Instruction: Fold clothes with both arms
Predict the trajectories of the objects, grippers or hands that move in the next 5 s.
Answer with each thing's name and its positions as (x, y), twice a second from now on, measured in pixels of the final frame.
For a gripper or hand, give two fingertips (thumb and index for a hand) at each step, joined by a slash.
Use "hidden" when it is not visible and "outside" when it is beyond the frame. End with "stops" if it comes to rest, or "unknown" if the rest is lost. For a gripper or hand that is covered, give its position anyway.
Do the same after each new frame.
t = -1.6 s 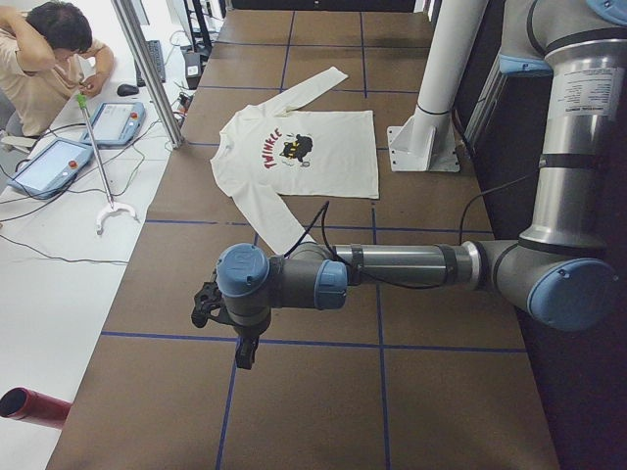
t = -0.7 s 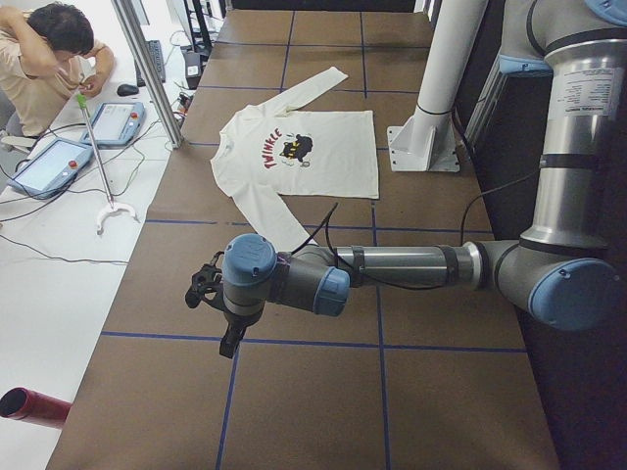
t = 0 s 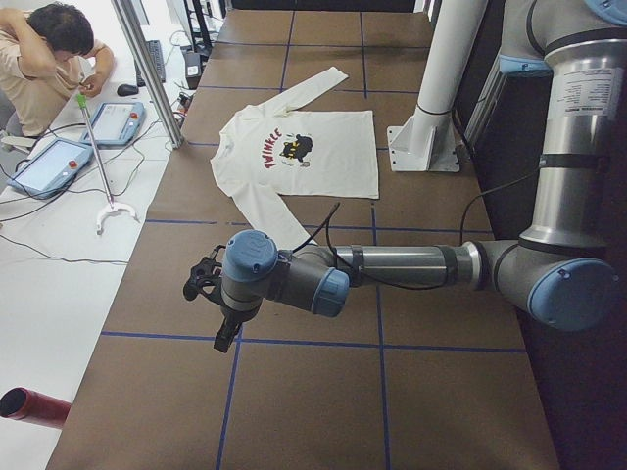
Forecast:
hand on the left: (20, 23)/(27, 18) (19, 23)/(27, 18) (18, 23)/(26, 18) (14, 23)/(22, 17) (14, 32)/(23, 30) (25, 57)/(36, 61) (31, 76)/(44, 82) (27, 73)/(38, 74) (24, 70)/(33, 69) outside outside
hand on the right: (83, 83)/(80, 89) (83, 83)/(80, 89) (83, 83)/(80, 89) (83, 83)/(80, 89) (79, 83)/(77, 89) (70, 82)/(70, 88) (58, 81)/(59, 88) (32, 81)/(33, 89) (13, 81)/(14, 90) (8, 82)/(8, 91) (4, 82)/(3, 92)
robot's right gripper: (297, 5)/outside (300, 32)/(299, 25) (317, 54)/(317, 49) (326, 64)/(326, 59) (330, 69)/(329, 65) (331, 70)/(331, 66) (332, 71)/(332, 67) (330, 70)/(330, 70) (318, 65)/(318, 65) (285, 62)/(285, 62) (251, 66)/(252, 66)

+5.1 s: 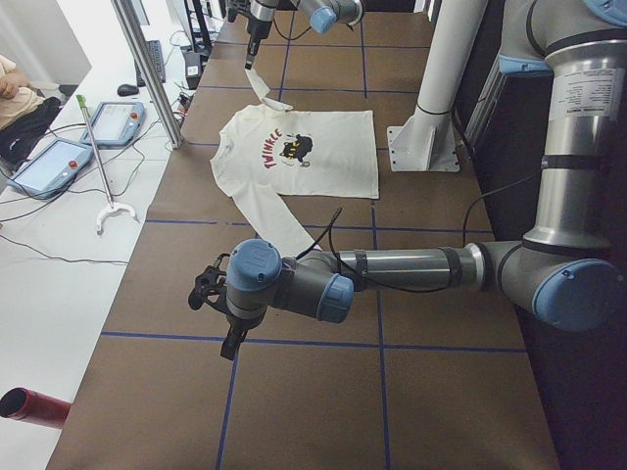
robot's left gripper: (233, 350)/(250, 315) (242, 356)/(258, 321) (252, 362)/(266, 326) (243, 355)/(258, 319) (197, 302)/(218, 270) (226, 256)/(247, 230) (278, 260)/(294, 238) (315, 272)/(332, 254) (330, 272)/(347, 256) (330, 275)/(344, 262) (328, 272)/(333, 268)
robot's right gripper: (248, 70)/(248, 70) (248, 123)/(248, 123) (255, 146)/(255, 143) (245, 143)/(248, 131) (222, 104)/(228, 90) (224, 62)/(225, 51) (246, 35)/(244, 26) (259, 29)/(256, 20) stops

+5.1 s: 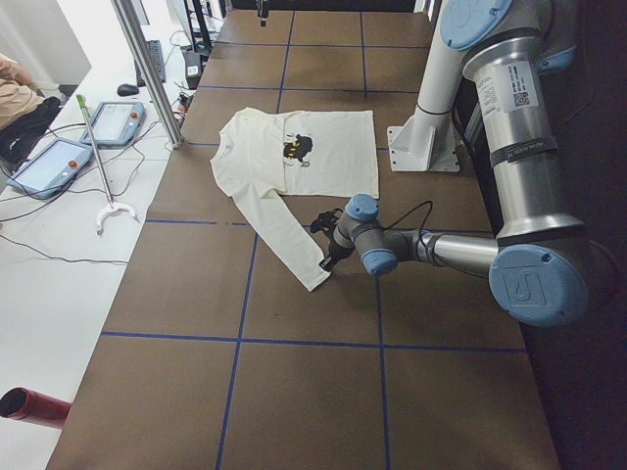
cream long-sleeve shirt: (293, 170) (293, 165) (292, 160) (292, 156) stops
robot's left gripper: (326, 271)/(330, 268) (307, 247)/(308, 246) (263, 192)/(263, 192) (234, 128)/(235, 128) (237, 98)/(237, 98) (260, 109)/(261, 109) (271, 100)/(274, 98) (256, 100)/(267, 90) (233, 118)/(247, 104) (258, 139)/(272, 123) (315, 161)/(321, 141)
robot's right gripper: (262, 27)/(259, 18) (262, 27)/(260, 18) (263, 26)/(260, 18) (262, 24)/(260, 15) (261, 22)/(259, 13) (261, 22)/(260, 13) (261, 22)/(260, 13) (261, 23)/(259, 15) (261, 34)/(261, 26) (285, 54)/(288, 47) (329, 73)/(333, 66)

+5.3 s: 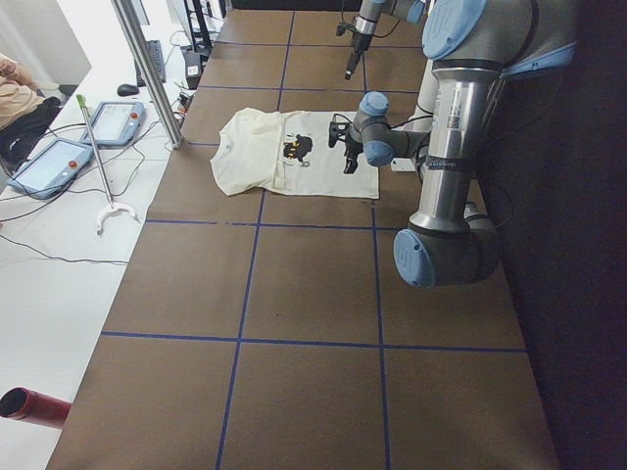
robot's left gripper: (347, 174)/(347, 157) (371, 191)/(369, 179) (374, 197)/(372, 186) (374, 199)/(373, 189) (374, 198)/(373, 193) (374, 193)/(374, 193) (374, 185)/(374, 185) stops
robot's right gripper: (347, 80)/(351, 74) (356, 84)/(359, 78) (356, 84)/(360, 78) (356, 84)/(360, 78) (356, 83)/(360, 78) (357, 84)/(360, 79) (363, 94)/(367, 89) (365, 111)/(368, 105) (364, 114)/(367, 108) stops

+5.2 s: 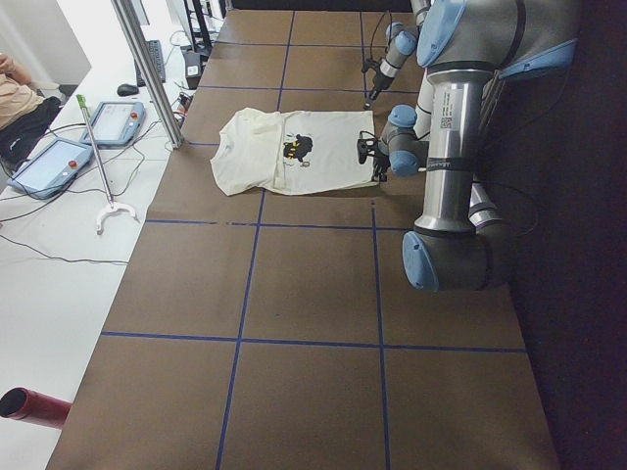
cream long-sleeve shirt: (295, 151) (295, 151) (295, 151) (295, 151) (298, 150) (307, 148) (315, 146) (306, 152) (295, 158) stops
robot's left gripper: (373, 180)/(373, 180) (374, 181)/(374, 180) (374, 181)/(374, 181) (374, 181)/(374, 181) (374, 180)/(374, 180) (384, 154)/(384, 154) (390, 116)/(390, 116) (347, 126)/(347, 125) (301, 144)/(301, 144) (279, 175)/(279, 175) (273, 185)/(273, 185)
robot's right gripper: (365, 109)/(365, 109) (365, 110)/(368, 105) (368, 113)/(371, 108) (370, 114)/(371, 111) (369, 112)/(369, 112) (368, 92)/(368, 92) (375, 62)/(375, 62) (344, 62)/(344, 62) (291, 73)/(291, 73) (266, 100)/(266, 100) (264, 109)/(264, 109)

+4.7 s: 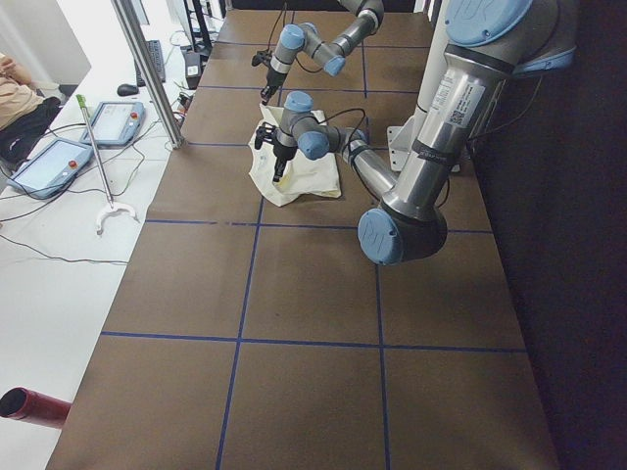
cream long-sleeve shirt: (293, 158) (293, 158) (293, 158) (293, 158) (293, 158) (290, 162) (284, 168) (278, 174) (269, 177) (260, 181) (253, 184)
robot's left gripper: (275, 181)/(275, 181) (273, 184)/(273, 183) (283, 184)/(289, 169) (317, 193)/(321, 175) (332, 196)/(334, 181) (335, 194)/(335, 188) (327, 195)/(327, 195) (257, 217)/(257, 217) (197, 206)/(197, 206) (177, 205)/(184, 196) (172, 208)/(188, 192)
robot's right gripper: (264, 105)/(264, 105) (265, 110)/(266, 109) (259, 102)/(265, 94) (260, 98)/(267, 88) (261, 97)/(267, 88) (261, 97)/(267, 88) (261, 97)/(267, 88) (261, 97)/(267, 87) (261, 95)/(267, 86) (260, 99)/(268, 91) (258, 126)/(267, 119)

